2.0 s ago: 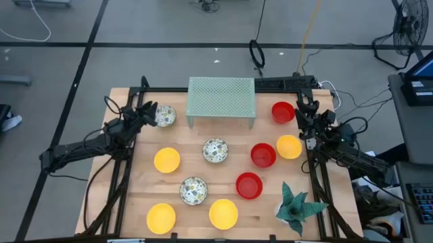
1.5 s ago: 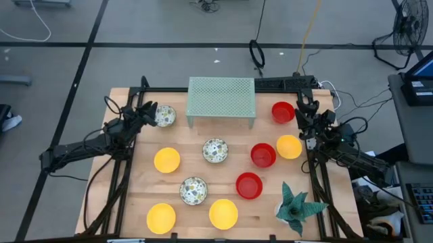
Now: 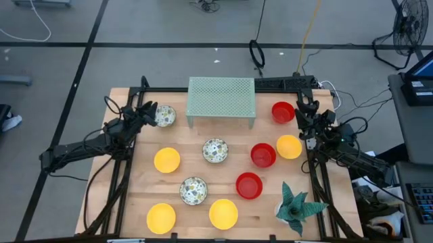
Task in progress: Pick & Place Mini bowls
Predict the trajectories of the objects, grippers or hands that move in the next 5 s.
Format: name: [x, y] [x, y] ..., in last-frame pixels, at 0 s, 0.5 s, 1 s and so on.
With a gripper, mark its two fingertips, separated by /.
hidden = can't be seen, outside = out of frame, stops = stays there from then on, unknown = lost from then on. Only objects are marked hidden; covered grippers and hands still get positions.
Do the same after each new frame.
robot's left gripper: [153, 101]/[157, 103] [153, 101]/[157, 103] [153, 101]/[157, 103] [153, 101]/[157, 103] [153, 101]/[157, 103] [153, 101]/[157, 103] [152, 101]/[157, 102] [152, 100]/[157, 102] [158, 104]/[162, 110] [165, 107]/[169, 114] [166, 108]/[170, 114]
robot's right gripper: [292, 111]/[294, 104] [292, 111]/[294, 104] [292, 111]/[294, 104] [292, 111]/[294, 104] [294, 110]/[294, 104] [294, 110]/[293, 105] [285, 115]/[284, 110] [277, 125]/[276, 120] [276, 126]/[275, 120] [267, 112]/[270, 108] [266, 115]/[272, 111]

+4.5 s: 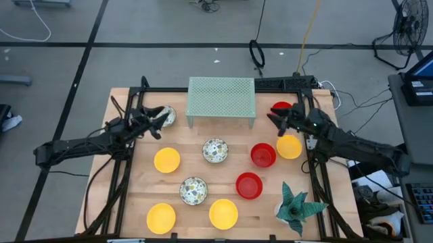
red mini bowl: [283, 112] [283, 112] [282, 113] [280, 115] [279, 116] [278, 117] [278, 118] [273, 114] [261, 103] [249, 92] [248, 85]
robot's right gripper: [267, 112]/[270, 108] [266, 115]/[272, 111] [273, 116]/[279, 113] [271, 117]/[278, 114] [269, 120]/[274, 117] [266, 120]/[271, 117] [268, 126]/[273, 121] [270, 124]/[271, 124] [264, 106]/[264, 106] [241, 101]/[241, 101] [239, 94]/[239, 94]

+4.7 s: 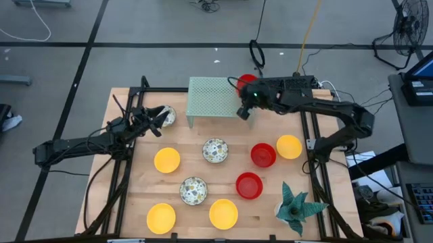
white patterned mini bowl: [164, 116] [164, 116] [164, 116] [164, 116] [164, 116] [164, 116] [164, 116] [164, 116] [164, 116] [163, 121] [181, 114]
robot's left gripper: [165, 107]/[169, 112] [165, 107]/[169, 112] [165, 107]/[169, 112] [165, 107]/[169, 112] [165, 107]/[169, 112] [170, 109]/[175, 115] [166, 120]/[172, 126] [165, 121]/[169, 129] [167, 125]/[170, 131] [171, 130]/[172, 131] [187, 129]/[187, 130]
robot's right gripper: [239, 95]/[239, 95] [238, 94]/[238, 94] [237, 95]/[237, 94] [237, 95]/[238, 94] [237, 89]/[241, 84] [245, 100]/[248, 94] [247, 109]/[249, 103] [247, 113]/[249, 107] stops

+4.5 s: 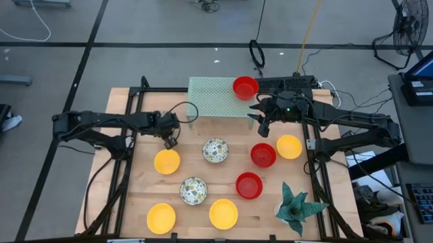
white patterned mini bowl: [163, 121] [181, 114] [198, 107] [216, 101] [216, 99] stops
robot's left gripper: [171, 130]/[172, 131] [187, 129]/[187, 130] [212, 121]/[212, 122] [219, 113]/[219, 114] [219, 110]/[219, 111] [219, 105]/[219, 110] [217, 107]/[219, 118] [202, 118]/[204, 128] [191, 125]/[194, 134] stops
robot's right gripper: [247, 113]/[249, 107] [249, 115]/[251, 109] [248, 114]/[250, 108] [249, 115]/[251, 109] [249, 115]/[251, 109] [249, 115]/[251, 109] [254, 120]/[256, 115] [275, 134]/[279, 130] [286, 151]/[289, 147] [289, 161]/[293, 157] [282, 156]/[284, 152]

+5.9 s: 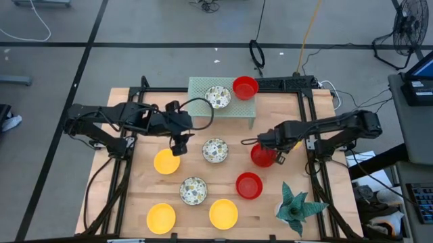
yellow mini bowl: [289, 139] [249, 145] [222, 166] [217, 174] [219, 170] [221, 162] [223, 154] [213, 119] [198, 76] [195, 74] [199, 80]
robot's left gripper: [193, 124]/[195, 133] [202, 133]/[199, 143] [215, 151]/[210, 160] [217, 168]/[207, 177] [216, 172]/[206, 180] [210, 176]/[209, 177] [213, 167]/[213, 168] [216, 126]/[216, 126] [202, 87]/[202, 87] [202, 84]/[202, 84] [205, 87]/[206, 88]
robot's right gripper: [284, 145]/[284, 145] [246, 158]/[246, 158] [233, 180]/[233, 180] [230, 181]/[230, 181] [230, 182]/[230, 182] [230, 182]/[230, 182] [232, 174]/[226, 166] [246, 130]/[246, 119] [249, 104]/[253, 95] [251, 99]/[255, 90] [251, 101]/[255, 92]

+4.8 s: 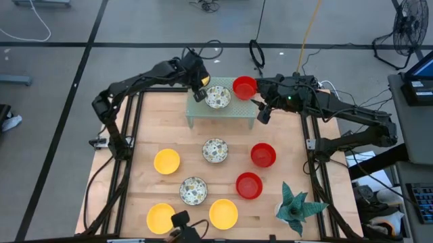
red mini bowl: [263, 155] [263, 155] [263, 155] [263, 155] [263, 155] [263, 155] [262, 155] [258, 140] [254, 105] [250, 83] [248, 82]
robot's left gripper: [203, 85]/[203, 85] [207, 91]/[207, 92] [201, 85]/[203, 88] [207, 95]/[209, 102] [214, 120]/[215, 127] [215, 133]/[215, 140] [215, 134]/[215, 141] [212, 135]/[212, 142] [213, 134]/[213, 141] [213, 133]/[213, 141] [213, 130]/[213, 137]
robot's right gripper: [251, 99]/[255, 90] [250, 104]/[254, 95] [250, 106]/[254, 97] [255, 129]/[258, 121] [262, 159]/[264, 150] [260, 169]/[262, 161] [260, 170]/[262, 164] [257, 161]/[257, 161] [244, 110]/[244, 110] [240, 91]/[240, 91] [238, 91]/[239, 90]

